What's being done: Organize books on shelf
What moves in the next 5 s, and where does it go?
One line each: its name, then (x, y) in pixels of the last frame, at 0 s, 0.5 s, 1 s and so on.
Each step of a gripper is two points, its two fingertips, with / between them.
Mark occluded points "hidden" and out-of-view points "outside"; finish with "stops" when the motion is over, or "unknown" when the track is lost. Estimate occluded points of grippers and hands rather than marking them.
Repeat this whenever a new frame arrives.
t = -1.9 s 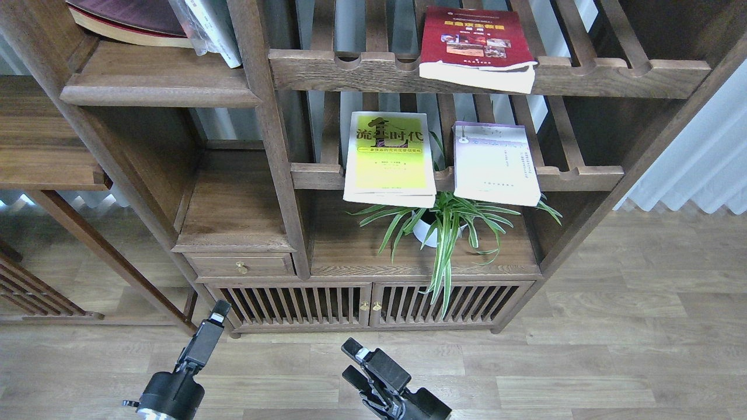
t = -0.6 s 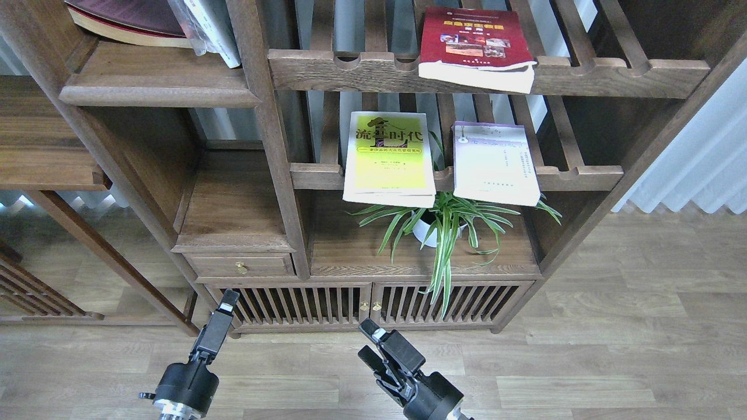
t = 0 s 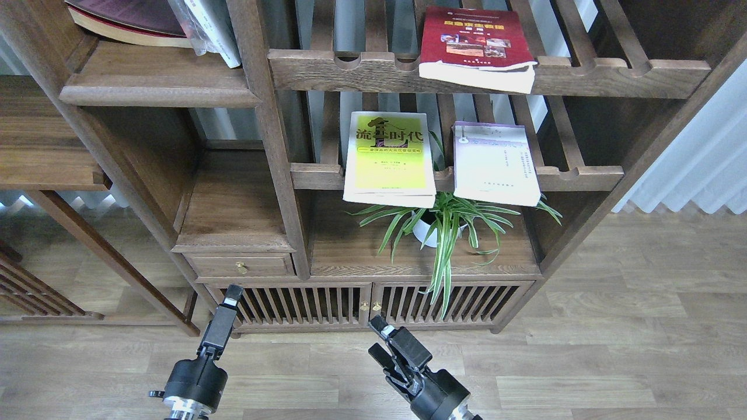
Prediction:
robot's left gripper: (214, 287)/(263, 306) (220, 266)/(269, 286) (213, 267)/(262, 286) (223, 268)/(272, 288) (221, 264)/(270, 284) (209, 263)/(259, 282) (191, 272)/(242, 288) (183, 282)/(235, 297) (178, 283)/(231, 297) (171, 280)/(225, 293) (170, 278)/(224, 291)
robot's right gripper: (393, 313)/(354, 344) (395, 310)/(356, 341) (395, 297)/(356, 327) (400, 303)/(361, 332) (398, 309)/(361, 340) (404, 301)/(366, 330) (412, 283)/(375, 310) (412, 281)/(374, 307) (419, 257)/(381, 282) (472, 217)/(429, 230) (496, 199)/(451, 205)

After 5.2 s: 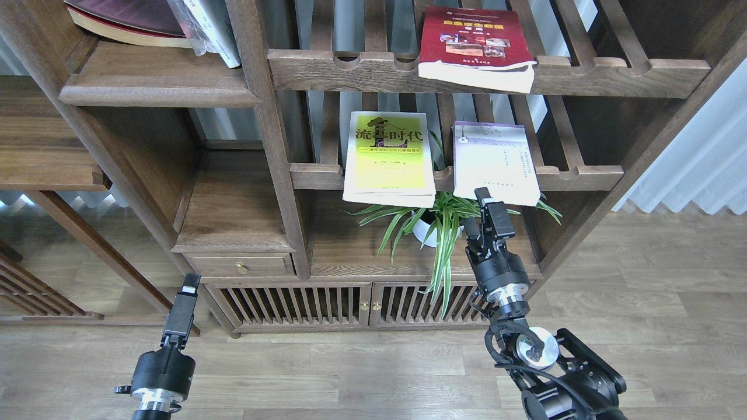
pale lavender book: (495, 163) (495, 163) (495, 163) (495, 163) (490, 158) (481, 148) (464, 175) (445, 232) (434, 277) (399, 297) (364, 317)
robot's left gripper: (170, 278)/(224, 291) (170, 277)/(224, 290) (170, 277)/(224, 290) (170, 277)/(225, 290) (166, 276)/(220, 288) (167, 273)/(222, 286) (165, 272)/(220, 284) (164, 272)/(219, 284) (163, 270)/(218, 282) (189, 276)/(235, 301) (223, 258)/(263, 292)
robot's right gripper: (501, 200)/(455, 204) (520, 185)/(474, 185) (517, 181)/(472, 182) (516, 180)/(490, 179) (506, 166)/(504, 166) (493, 166)/(490, 165) (465, 197)/(463, 197) (459, 255)/(456, 255) (456, 296)/(454, 297) (418, 336)/(415, 337) (394, 324)/(392, 325)

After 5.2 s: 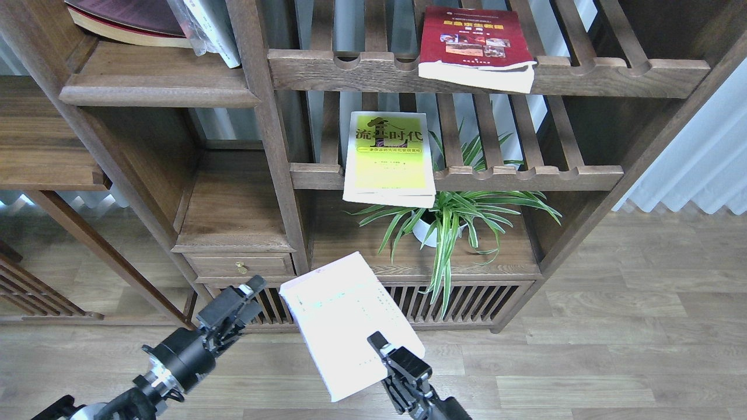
pale lavender book: (350, 325) (340, 330) (333, 335) (335, 339) (330, 342) (306, 338) (259, 330) (200, 326) (149, 294) (114, 217) (53, 175)
robot's left gripper: (246, 272)/(283, 309) (281, 295)/(313, 337) (300, 300)/(333, 341) (328, 321)/(341, 337) (336, 326)/(338, 328) (310, 326)/(312, 328) (255, 312)/(257, 315) (208, 310)/(210, 312) (152, 280)/(155, 282) (125, 201)/(128, 203) (22, 144)/(25, 147)
robot's right gripper: (378, 330)/(376, 331) (364, 333)/(362, 335) (354, 342)/(352, 344) (353, 349)/(351, 350) (357, 348)/(339, 361) (423, 346)/(381, 374) (444, 326)/(403, 349) (450, 321)/(409, 345) (444, 315)/(403, 339) (443, 314)/(402, 338) (437, 309)/(396, 332)

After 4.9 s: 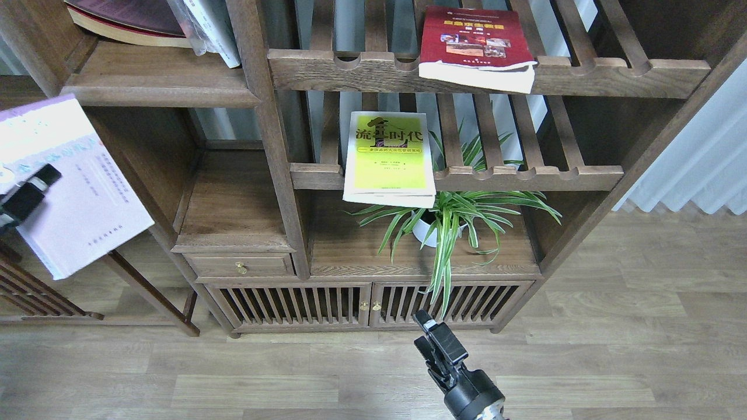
pale lavender book: (63, 186) (34, 114) (43, 53) (67, 20) (103, 4) (121, 0) (146, 0) (165, 0) (178, 0) stops
plastic-wrapped white book: (205, 21) (205, 21) (205, 21) (205, 21) (207, 21) (212, 21) (218, 20) stops
robot's left gripper: (32, 153)/(36, 156) (2, 78)/(6, 82) (10, 9)/(14, 14) outside outside outside outside outside outside outside outside
robot's right gripper: (438, 309)/(397, 333) (435, 307)/(394, 331) (434, 306)/(393, 329) (434, 306)/(393, 328) (435, 305)/(393, 328) (431, 305)/(389, 327) (428, 304)/(385, 327) stops

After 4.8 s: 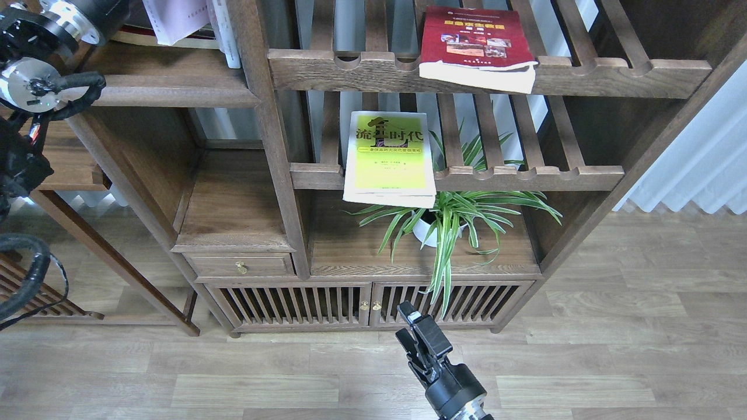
pale lavender book: (175, 0) (176, 6) (175, 9) (174, 15) stops
robot's left gripper: outside outside outside outside outside outside outside outside/(133, 32) (94, 181)/(145, 210) (74, 266)/(122, 288) (68, 267)/(118, 289)
robot's right gripper: (423, 303)/(380, 326) (423, 304)/(380, 326) (422, 303)/(379, 325) (420, 299)/(377, 322) (420, 300)/(376, 323) (421, 308)/(377, 330) (417, 300)/(372, 323) (416, 274)/(369, 296) (428, 261)/(381, 281) (432, 224)/(388, 242) (400, 231)/(358, 255)

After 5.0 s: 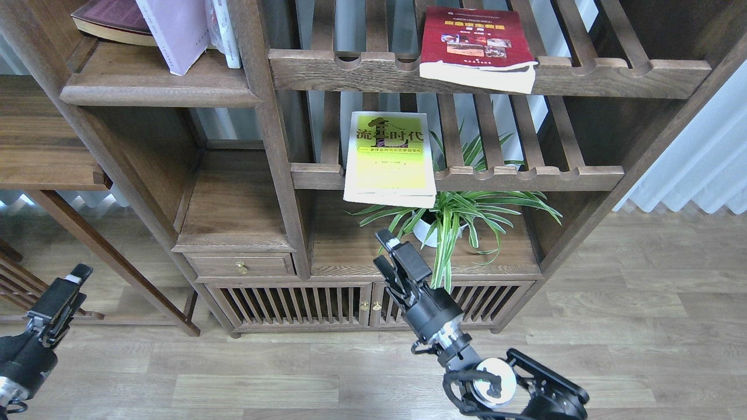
yellow-green book: (390, 159) (390, 159) (390, 159) (390, 159) (390, 159) (390, 159) (383, 160) (372, 169) (361, 194) (345, 249) (320, 281)
robot's left gripper: (68, 267)/(118, 289) (69, 262)/(122, 283) (64, 264)/(118, 283) (65, 258)/(119, 277) (61, 255)/(116, 274) (56, 261)/(111, 279) (61, 263)/(115, 282) (68, 269)/(121, 288) (98, 248)/(149, 265) (105, 238)/(156, 251) (101, 226)/(151, 243)
robot's right gripper: (402, 233)/(359, 257) (403, 213)/(362, 237) (411, 188)/(371, 211) (418, 182)/(381, 203) (408, 184)/(383, 199) (396, 191)/(388, 196) (386, 185)/(384, 186) (380, 193)/(378, 194) (362, 236)/(359, 237) (352, 287)/(349, 289) (333, 311)/(330, 313)

